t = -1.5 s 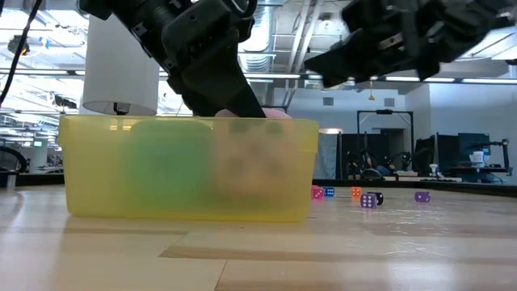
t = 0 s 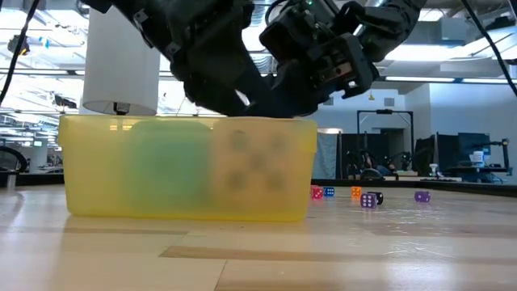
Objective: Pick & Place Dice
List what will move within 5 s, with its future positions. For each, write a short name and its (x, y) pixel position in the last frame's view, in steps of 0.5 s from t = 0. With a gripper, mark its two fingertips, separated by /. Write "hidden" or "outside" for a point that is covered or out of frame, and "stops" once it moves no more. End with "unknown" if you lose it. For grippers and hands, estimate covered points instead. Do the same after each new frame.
robot's left gripper: (253, 122)/(268, 105) (238, 75)/(249, 49) (233, 78)/(241, 54) (238, 75)/(245, 64) (247, 89)/(253, 90) (267, 79)/(269, 78) (224, 63)/(225, 61) (186, 48)/(185, 46) (169, 61)/(169, 60) (168, 64)/(169, 63) (168, 56)/(169, 55)
robot's right gripper: (242, 122)/(242, 122) (244, 93)/(244, 93) (288, 65)/(288, 65) (313, 78)/(313, 78) (311, 82)/(311, 82) (311, 81)/(311, 81) (310, 82)/(310, 82) (299, 88)/(299, 88) (301, 91)/(301, 91) (299, 89)/(299, 89) (318, 118)/(318, 118)

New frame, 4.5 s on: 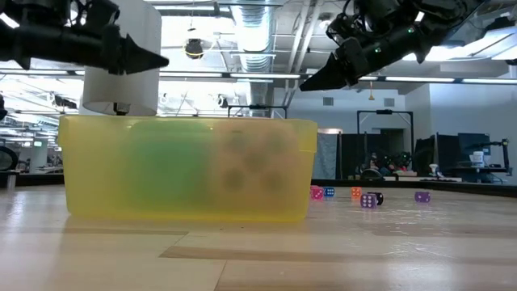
small pink die: (314, 191) (314, 191) (314, 191) (314, 191) hidden hidden hidden hidden hidden (267, 93) (257, 69)
small blue die: (329, 192) (329, 192) (329, 192) (329, 192) (337, 192) (344, 192) stops
robot's right gripper: (299, 89)/(299, 89) (318, 118)/(318, 118) (307, 150)/(307, 150) (309, 179)/(310, 179) (309, 184)/(310, 185) (310, 191)/(310, 191) (312, 192)/(312, 192) (311, 189)/(311, 189) (293, 135)/(294, 137) (267, 95)/(266, 97) (257, 73)/(256, 75)

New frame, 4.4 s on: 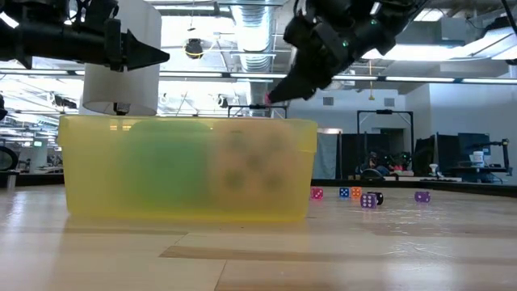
small pink die: (269, 98) (259, 74) (250, 57) (237, 81) (229, 105) hidden hidden hidden hidden hidden hidden
robot's right gripper: (269, 99)/(268, 101) (260, 80)/(259, 82) (253, 51)/(252, 54) (229, 90)/(228, 92) (228, 90)/(225, 94) (264, 91)/(261, 95) (326, 122)/(320, 125) (344, 160)/(339, 160) (327, 174)/(324, 173) (321, 169)/(319, 169) (322, 169)/(316, 167)

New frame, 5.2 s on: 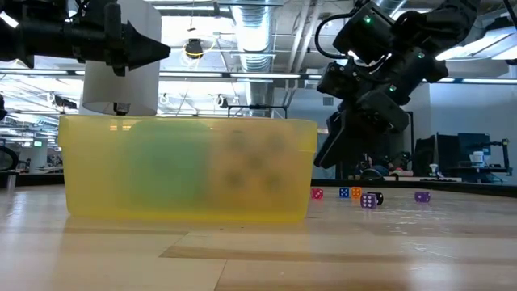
small red die: (317, 193) (317, 193) (316, 193) (313, 187) (296, 157) (280, 126) (260, 102) (230, 102) (228, 101) hidden hidden
robot's right gripper: (320, 167)/(314, 166) (315, 198)/(310, 194) (316, 198)/(312, 196) (315, 197)/(313, 196) (313, 183)/(312, 182) (308, 137)/(306, 138) (259, 95)/(257, 97) (233, 112)/(233, 113) (230, 107)/(230, 108) (229, 104)/(229, 108) (246, 77)/(244, 81)

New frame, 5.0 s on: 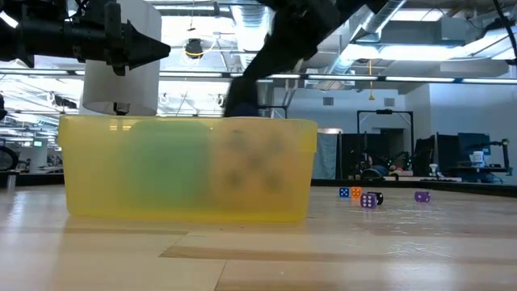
robot's right gripper: (246, 77)/(244, 81) (240, 53)/(240, 56) (259, 74)/(259, 75) (297, 71)/(297, 71) (340, 130)/(340, 130) (357, 178)/(357, 178) (352, 178)/(352, 176) (357, 180)/(357, 177) (356, 180)/(356, 175) (355, 189)/(353, 184) (352, 198)/(350, 193)

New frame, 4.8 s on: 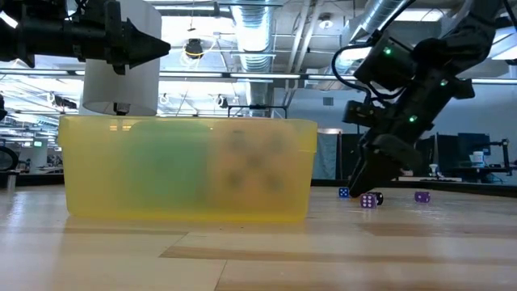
small orange die: hidden hidden (355, 192) (338, 160) (298, 98) (253, 81) (192, 128) (121, 201) stops
robot's right gripper: (352, 202)/(351, 196) (354, 196)/(353, 192) (354, 196)/(353, 194) (342, 175)/(342, 175) (295, 88)/(295, 90) (245, 84)/(246, 87) (226, 93)/(226, 95) (262, 92)/(260, 96) (321, 94)/(319, 95) (349, 155)/(348, 155) (356, 183)/(356, 183)

